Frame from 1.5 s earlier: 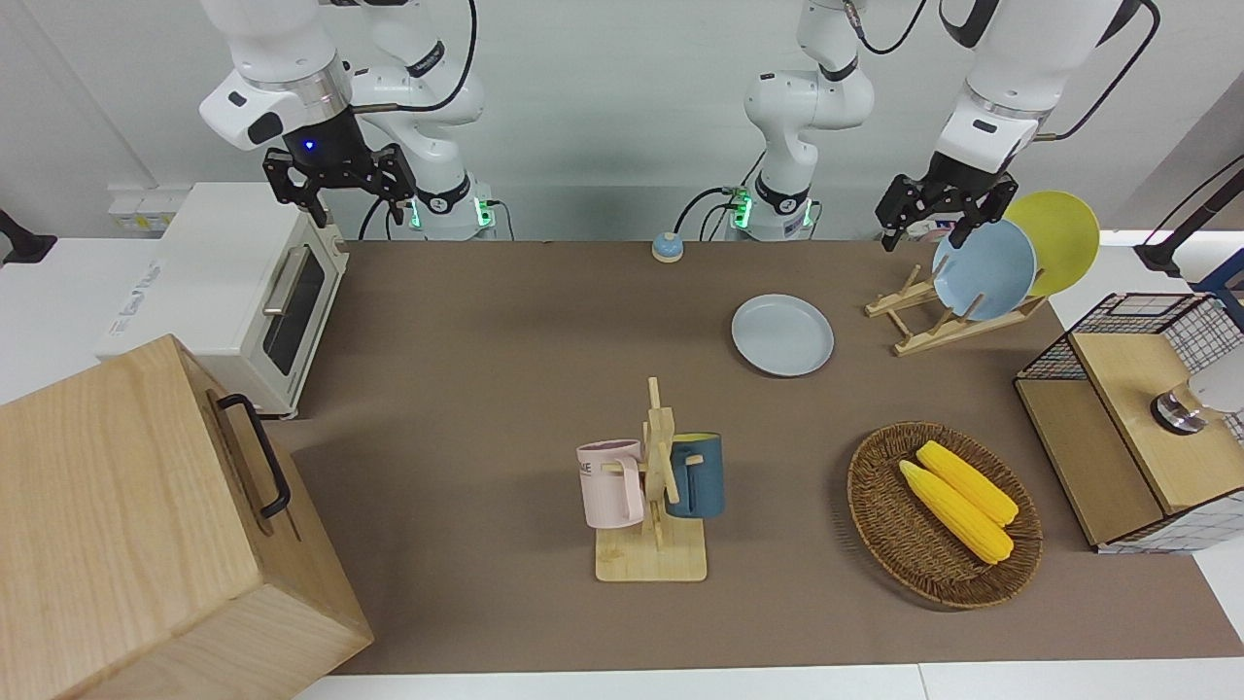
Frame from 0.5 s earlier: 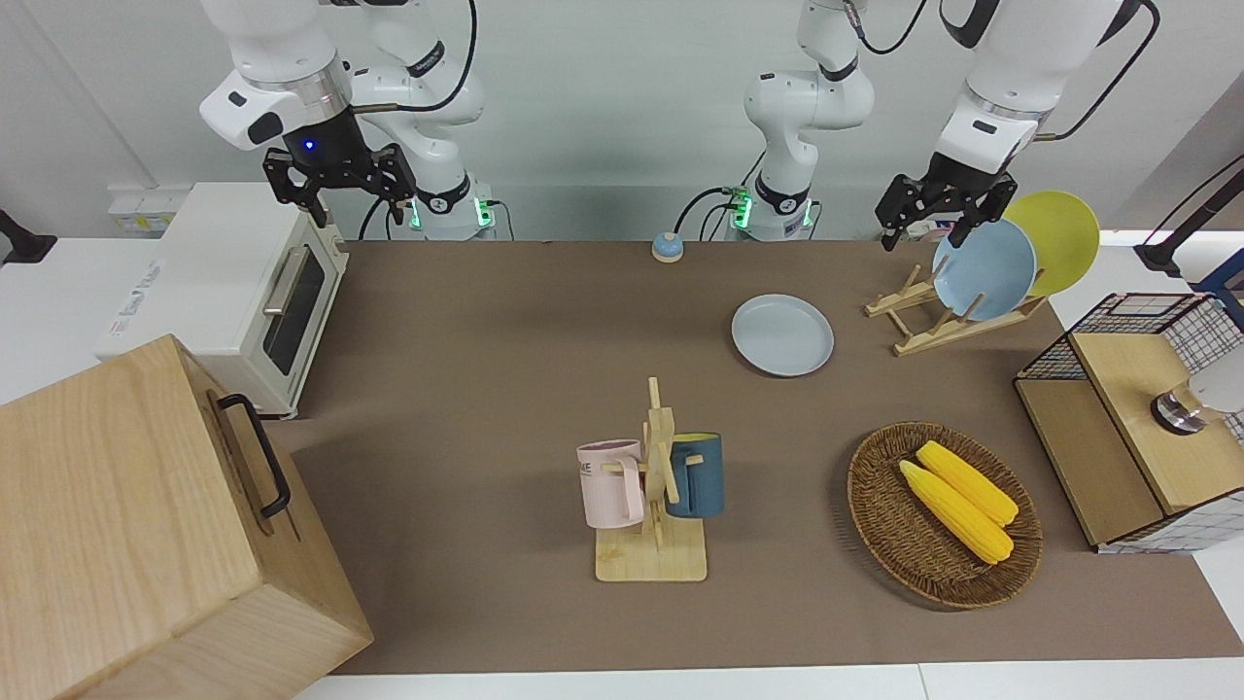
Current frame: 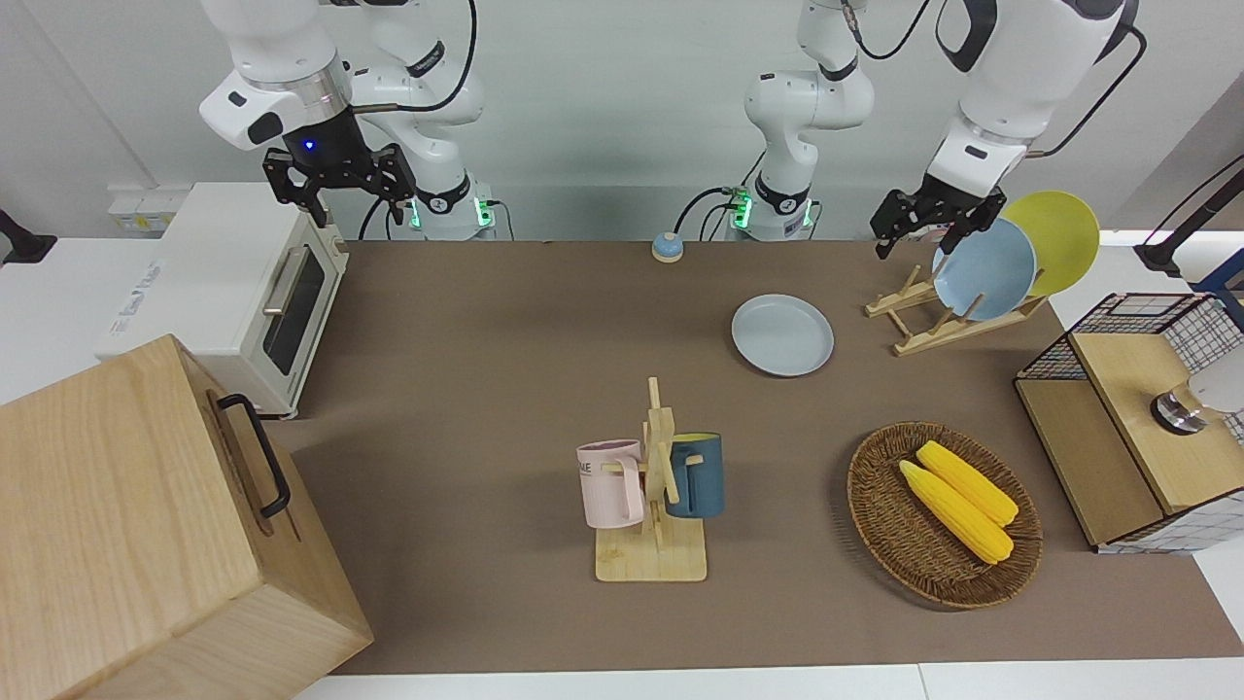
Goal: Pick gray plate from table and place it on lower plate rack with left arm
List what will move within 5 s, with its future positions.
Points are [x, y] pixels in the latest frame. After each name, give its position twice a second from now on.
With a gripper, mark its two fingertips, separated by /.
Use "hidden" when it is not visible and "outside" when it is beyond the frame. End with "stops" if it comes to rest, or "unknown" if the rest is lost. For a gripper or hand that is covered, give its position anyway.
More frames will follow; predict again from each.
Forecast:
gray plate: [781, 334] [781, 334] [781, 334] [781, 334] [781, 334] [782, 334] [785, 337] [783, 338] [785, 335] [798, 321] [817, 301]
right gripper: [882, 257]/[945, 255] [858, 276]/[911, 274] [834, 296]/[878, 294] [816, 315]/[849, 313] [809, 332]/[831, 331] [813, 337]/[824, 338] [818, 335]/[824, 337] [816, 332]/[822, 334] [821, 324]/[827, 326] [841, 304]/[847, 306] [859, 281]/[865, 283]

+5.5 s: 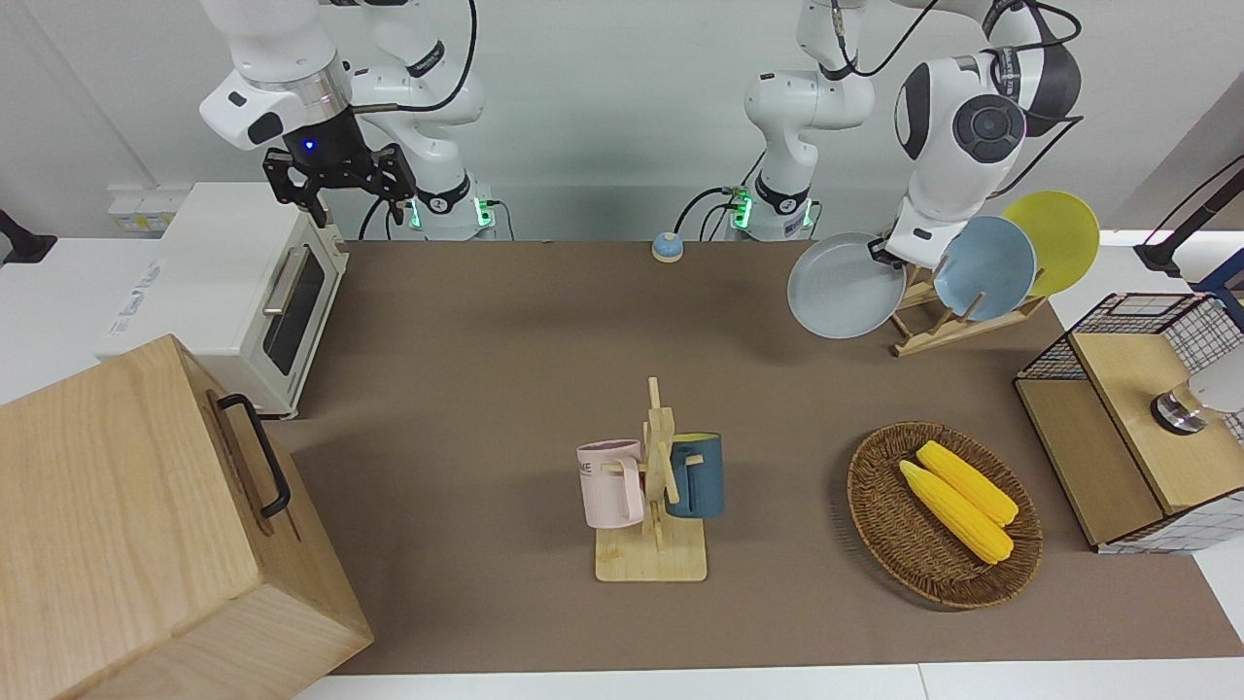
gray plate: [846, 286] [895, 272] [945, 261] [973, 254] [958, 266] [946, 283] [933, 299] [929, 301] stops
right gripper: [881, 261]/[886, 262] [920, 238]/[926, 240] [964, 226]/[970, 227] [992, 217]/[998, 219] [972, 229]/[978, 231] [954, 249]/[960, 250] [937, 268]/[943, 268] [933, 270]/[940, 270] [926, 269]/[940, 268] [915, 263]/[945, 261] [896, 254]/[944, 249]

